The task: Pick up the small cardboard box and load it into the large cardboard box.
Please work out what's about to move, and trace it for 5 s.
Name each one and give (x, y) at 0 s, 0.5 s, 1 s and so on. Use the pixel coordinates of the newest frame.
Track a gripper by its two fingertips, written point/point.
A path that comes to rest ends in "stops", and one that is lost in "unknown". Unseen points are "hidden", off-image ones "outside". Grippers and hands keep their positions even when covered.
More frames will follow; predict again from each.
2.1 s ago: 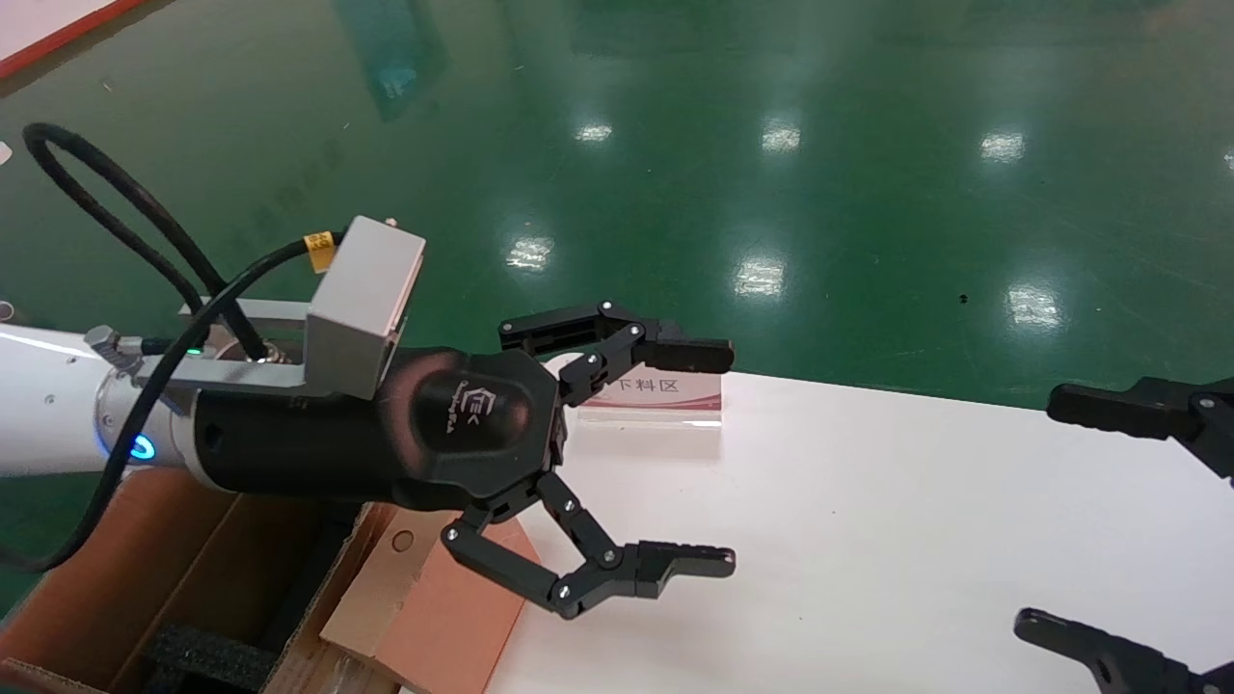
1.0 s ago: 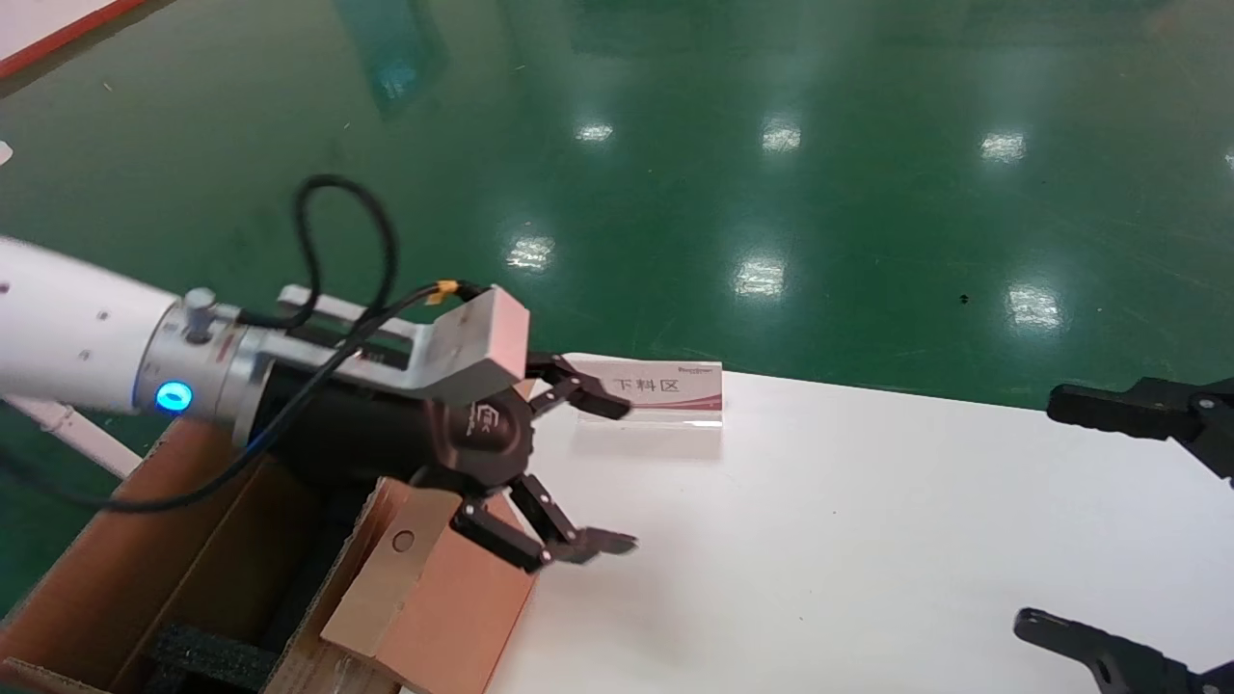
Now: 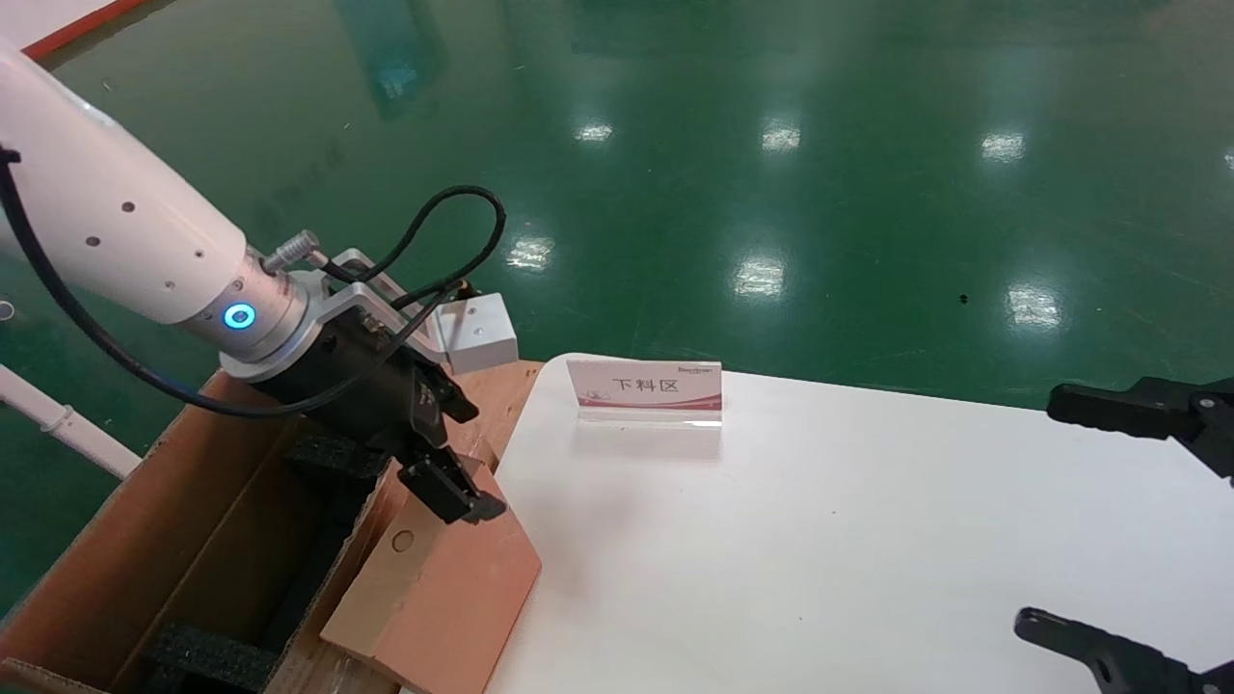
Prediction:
small cardboard box: (434, 574) (434, 574) (434, 574) (433, 574) (431, 577) (427, 583) (424, 589) (398, 491) (357, 323) (206, 355) (147, 464)
robot's left gripper: (507, 511)/(495, 429) (463, 542)/(448, 459) (438, 599)/(425, 512) (429, 621)/(416, 534) (429, 621)/(416, 535) (430, 616)/(418, 541) (433, 601)/(426, 556) (472, 484)/(466, 459) (381, 316)/(371, 293) (218, 377)/(207, 357) (166, 457)/(153, 440)

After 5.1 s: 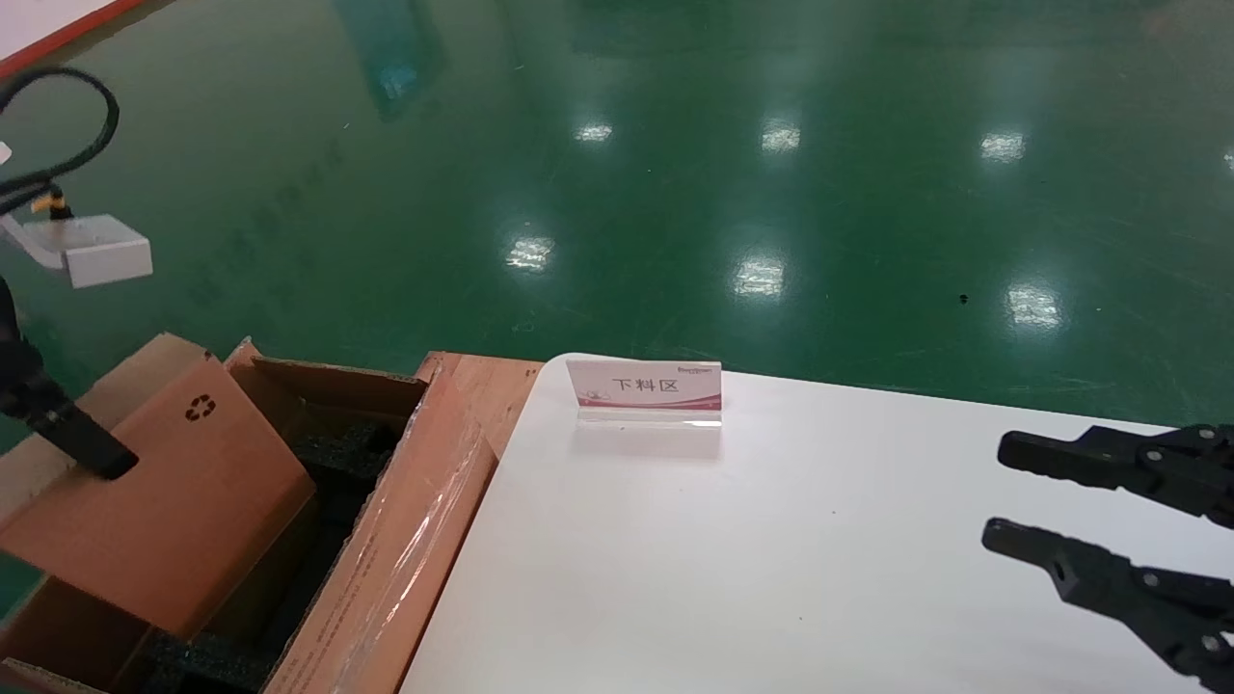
small cardboard box: (135, 486) (133, 495) (131, 503) (135, 499) (148, 491) (161, 497) (174, 505) (182, 525) (183, 530) (237, 567) (275, 591)
robot's left gripper: (165, 468)/(152, 451) (172, 495)/(157, 482) (157, 493)/(141, 479) (159, 482)/(143, 470) (170, 473)/(155, 462) (178, 476)/(165, 467) (180, 488)/(166, 480) (183, 515)/(170, 506) (181, 520)/(167, 510) (189, 522)/(160, 502) (265, 468)/(224, 432)

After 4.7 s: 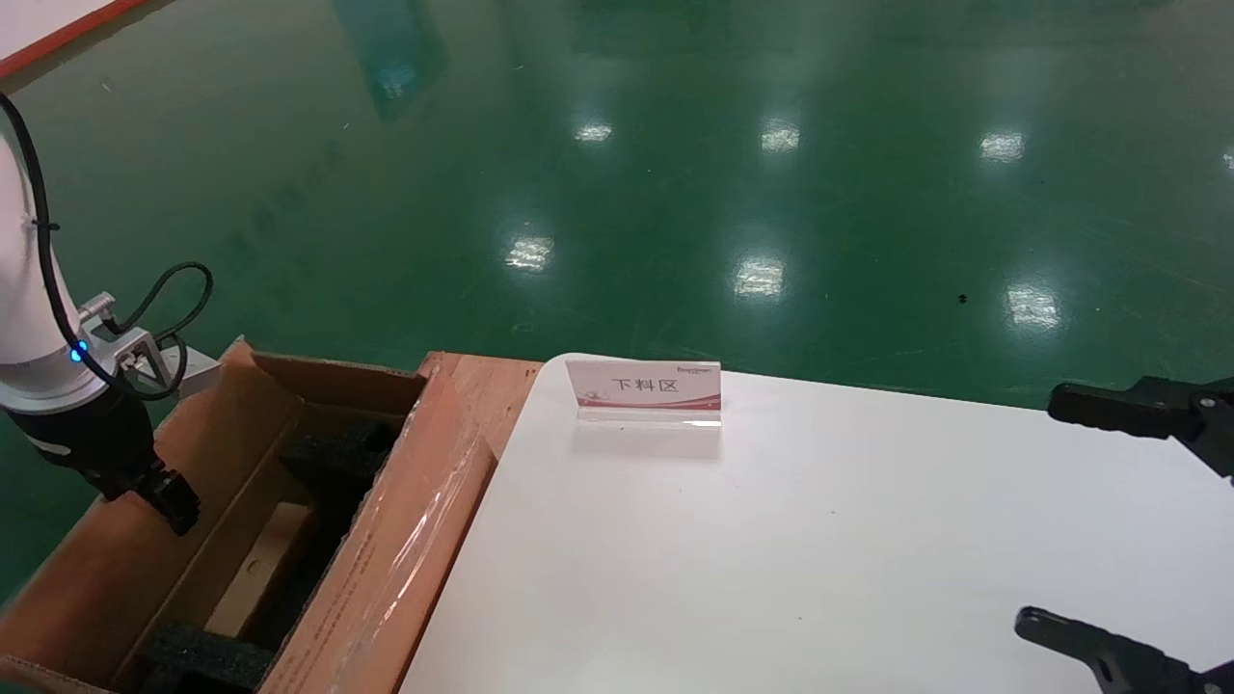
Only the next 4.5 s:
robot's left gripper: (208, 513)/(171, 487) (310, 429)/(271, 387) (423, 404)/(393, 349) (593, 477)/(575, 407) (728, 547)/(718, 444) (788, 580)/(786, 430) (744, 581)/(750, 390) (736, 580)/(742, 386) stops

